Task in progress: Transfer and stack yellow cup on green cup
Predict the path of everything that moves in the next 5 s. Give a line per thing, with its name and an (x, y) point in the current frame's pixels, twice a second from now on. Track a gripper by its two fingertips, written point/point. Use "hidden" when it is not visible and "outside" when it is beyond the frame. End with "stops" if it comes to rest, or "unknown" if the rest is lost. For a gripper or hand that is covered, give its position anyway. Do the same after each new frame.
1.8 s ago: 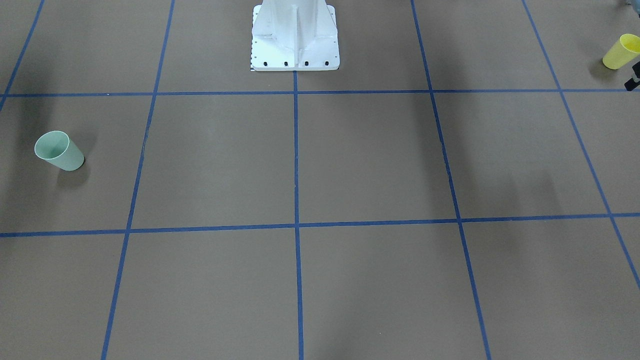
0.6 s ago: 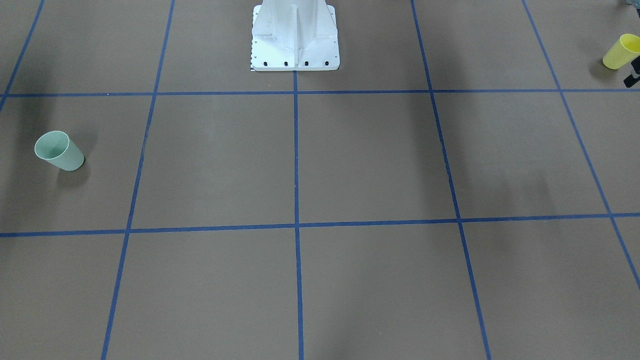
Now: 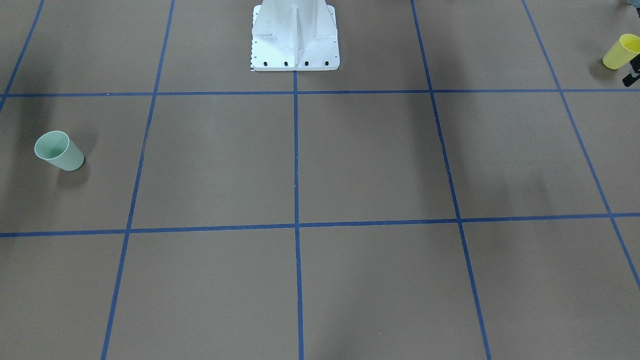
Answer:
robot's left gripper: outside/(625, 85) outside/(626, 86) outside/(627, 88) outside/(637, 100) outside/(636, 119) outside outside (627, 46)/outside (605, 48)/(620, 71) (613, 45)/(629, 68) (613, 43)/(628, 65)

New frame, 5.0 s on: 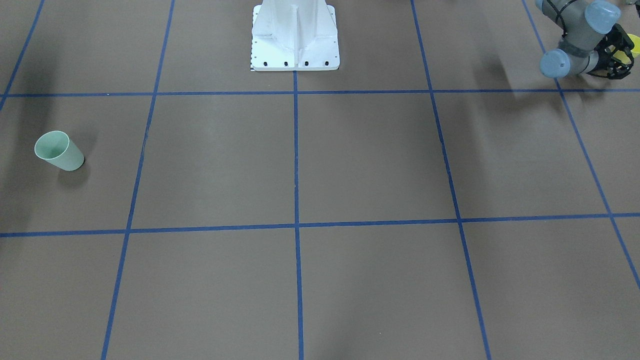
yellow cup: (622, 51) (622, 51) (624, 50) (626, 49) hidden hidden hidden hidden (524, 198) (448, 171) (372, 144)
robot's left gripper: (612, 43)/(628, 65) (615, 40)/(631, 62) (614, 40)/(627, 58) outside outside outside outside (636, 187)/(612, 200) (528, 221)/(500, 218) (450, 209)/(421, 196) (364, 167)/(345, 146)
robot's right gripper: outside outside outside outside outside outside outside outside outside (37, 178)/(2, 178) (107, 166)/(74, 164)

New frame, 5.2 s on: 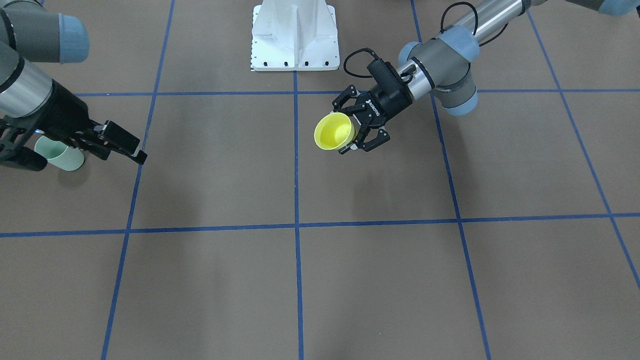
yellow cup: (336, 131) (305, 120) (273, 108) (264, 101) (261, 96) (259, 93) (256, 90) (253, 86) (247, 81) (242, 76) (230, 74)
robot's left gripper: (340, 152)/(325, 129) (310, 135)/(298, 111) (275, 129)/(263, 105) (266, 126)/(257, 103) (259, 117)/(251, 93) (255, 113)/(248, 89) (254, 111)/(247, 87) (252, 108)/(245, 84) (247, 102)/(240, 78) (242, 99)/(236, 75) (238, 97)/(230, 67)
robot's right gripper: (142, 161)/(109, 158) (187, 148)/(153, 145) (206, 140)/(173, 137) (229, 118)/(195, 118) (242, 99)/(208, 103) (247, 90)/(216, 94) (246, 81)/(218, 88) (246, 80)/(222, 87) (243, 81)/(226, 86) (237, 79)/(230, 81) (222, 76)/(220, 76)

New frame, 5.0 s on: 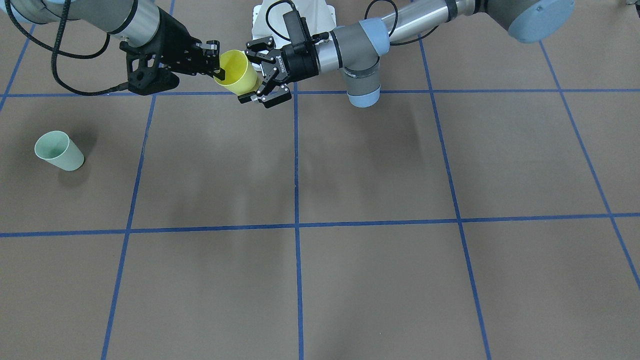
yellow cup: (237, 72) (166, 96) (96, 120) (56, 128) (30, 132) (32, 131) (33, 133) (36, 135) (48, 143) (54, 146) (54, 146)
robot's left gripper: (237, 97)/(230, 68) (239, 96)/(229, 61) (248, 109)/(233, 73) (266, 126)/(247, 92) (268, 129)/(249, 95) (269, 132)/(249, 98) (269, 132)/(249, 99) (268, 131)/(247, 98) (269, 132)/(248, 99) (271, 137)/(250, 105) (325, 187)/(297, 159)
robot's right gripper: (225, 76)/(223, 76) (178, 86)/(177, 86) (87, 115)/(86, 115) (29, 124)/(27, 124) (17, 129)/(16, 129) (21, 128)/(20, 128) (23, 131)/(21, 130) (24, 131)/(23, 130) (26, 131)/(22, 130) (36, 132)/(10, 123) (36, 143)/(4, 133)

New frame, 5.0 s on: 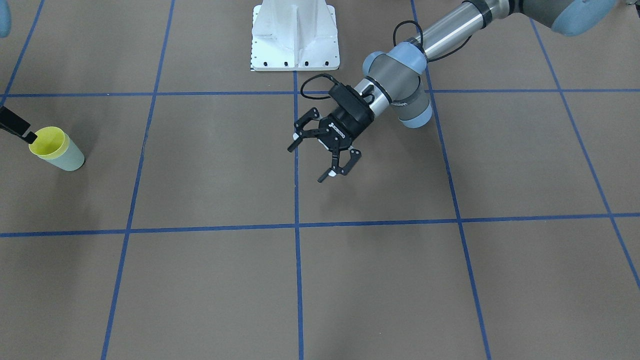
robot's left gripper: (318, 181)/(291, 152) (394, 225)/(363, 201) (520, 221)/(489, 205) (608, 199)/(575, 183) outside/(613, 172) outside/(631, 172) outside/(630, 142) outside outside outside outside
robot's right gripper: (36, 142)/(4, 132) (34, 153)/(1, 144) (33, 157)/outside (19, 155)/outside (5, 153)/outside (5, 153)/outside outside outside outside outside outside

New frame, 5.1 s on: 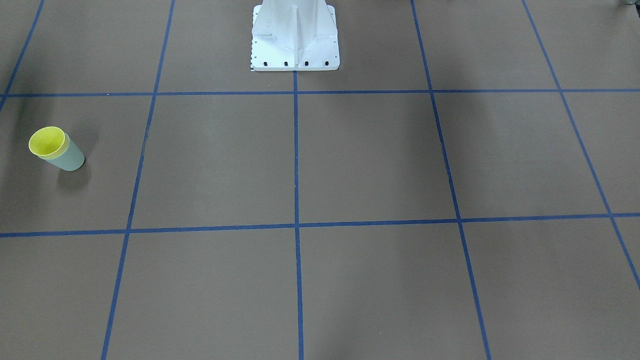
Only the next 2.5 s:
robot's left gripper: outside outside outside stops

